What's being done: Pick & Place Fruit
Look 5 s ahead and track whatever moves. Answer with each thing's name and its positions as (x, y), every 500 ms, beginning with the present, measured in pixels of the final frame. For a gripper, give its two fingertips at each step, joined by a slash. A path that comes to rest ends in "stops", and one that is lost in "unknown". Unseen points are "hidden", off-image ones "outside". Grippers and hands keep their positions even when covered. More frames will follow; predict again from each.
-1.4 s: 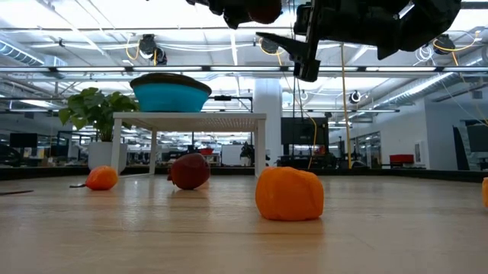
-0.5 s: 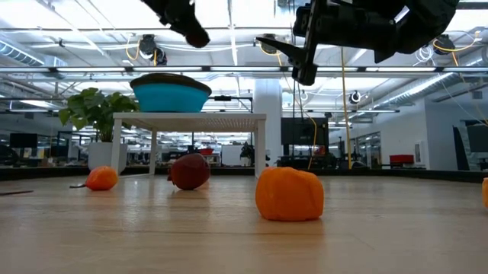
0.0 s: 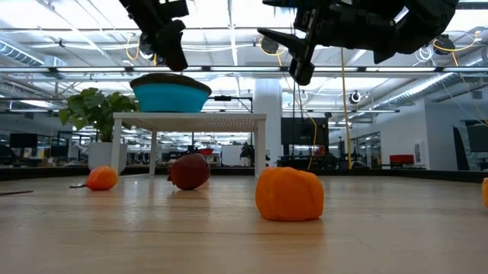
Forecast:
robot's left gripper: (181, 65)/(187, 67) (171, 76)/(178, 76) (158, 83)/(167, 83) (152, 87)/(161, 87) (150, 88)/(161, 88) (151, 81)/(162, 82) (152, 39)/(156, 37) (148, 20)/(148, 20) (151, 11)/(151, 11) (136, 15)/(136, 15) (130, 72)/(130, 72)
robot's right gripper: (263, 4)/(258, 28) (260, 16)/(260, 18) (260, 17)/(260, 17) (259, 23)/(259, 23) (259, 23)/(259, 23) (259, 22)/(259, 22) (261, 15)/(261, 15) outside outside outside outside

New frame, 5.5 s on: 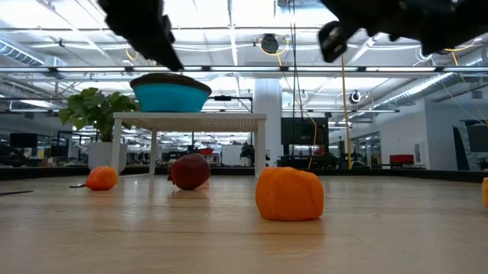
red pomegranate: (189, 171) (189, 171) (189, 171) (189, 171) (189, 171) (189, 171) (196, 163) (212, 141) (229, 120) (239, 107) hidden
robot's left gripper: (183, 73)/(183, 73) (216, 90)/(216, 90) (225, 94)/(225, 94) (222, 106)/(226, 98) (214, 123)/(203, 122) (203, 160)/(190, 166) (202, 182)/(189, 191) (200, 183)/(191, 191) (215, 163)/(214, 164) (286, 93)/(289, 70) outside
robot's right gripper: outside (390, 10)/(389, 10) (403, 34)/(403, 34) (401, 30)/(401, 30) stops

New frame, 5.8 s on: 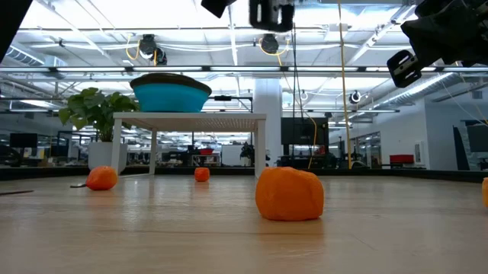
red pomegranate: hidden hidden (255, 90) (238, 68) (209, 51) (183, 50) (168, 67) hidden hidden hidden hidden
robot's left gripper: outside outside (289, 89)/(293, 63) (244, 88)/(248, 85) (214, 42)/(219, 42) (185, 56)/(193, 56) (168, 73)/(177, 71) (174, 90)/(183, 89) (174, 93)/(182, 93) (169, 94)/(178, 95) (169, 91)/(181, 91)

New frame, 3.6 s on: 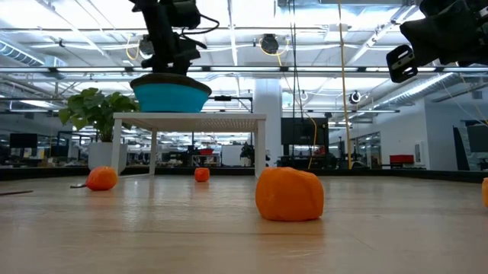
robot's left gripper: (174, 92)/(183, 92) (173, 93)/(182, 93) (169, 94)/(179, 95) (169, 87)/(182, 87) (174, 50)/(183, 44) (179, 18)/(185, 5) outside (134, 12)/outside (119, 68)/(131, 63) (93, 106)/(114, 111) (84, 159)/(106, 168)

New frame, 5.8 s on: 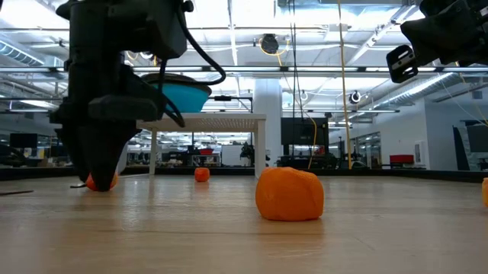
orange-red pear with stem: (101, 178) (101, 178) (112, 136) (190, 20) hidden hidden hidden hidden hidden hidden hidden
robot's left gripper: (88, 187)/(101, 194) (89, 189)/(96, 193) (111, 150)/(118, 149) (196, 31)/(202, 19) outside outside outside outside outside outside outside

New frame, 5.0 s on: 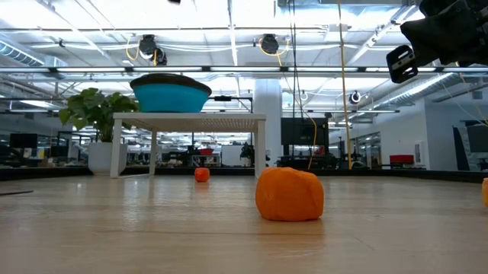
orange-red pear with stem: hidden (214, 28) (203, 52) hidden hidden hidden hidden hidden hidden hidden hidden
robot's left gripper: outside (217, 32)/(222, 24) (205, 54)/(210, 50) (188, 60)/(193, 57) (188, 77)/(194, 76) (182, 88)/(188, 88) (182, 89)/(189, 89) (185, 76)/(196, 74) (214, 33)/(220, 28) outside outside
robot's right gripper: (402, 29)/(402, 29) (402, 29)/(402, 29) (393, 34)/(393, 34) (392, 35)/(392, 35) (392, 35)/(392, 35) (392, 35)/(392, 35) (392, 35)/(392, 35) (392, 35)/(392, 35) (392, 35)/(392, 35) (392, 35)/(392, 35) (393, 28)/(393, 28)

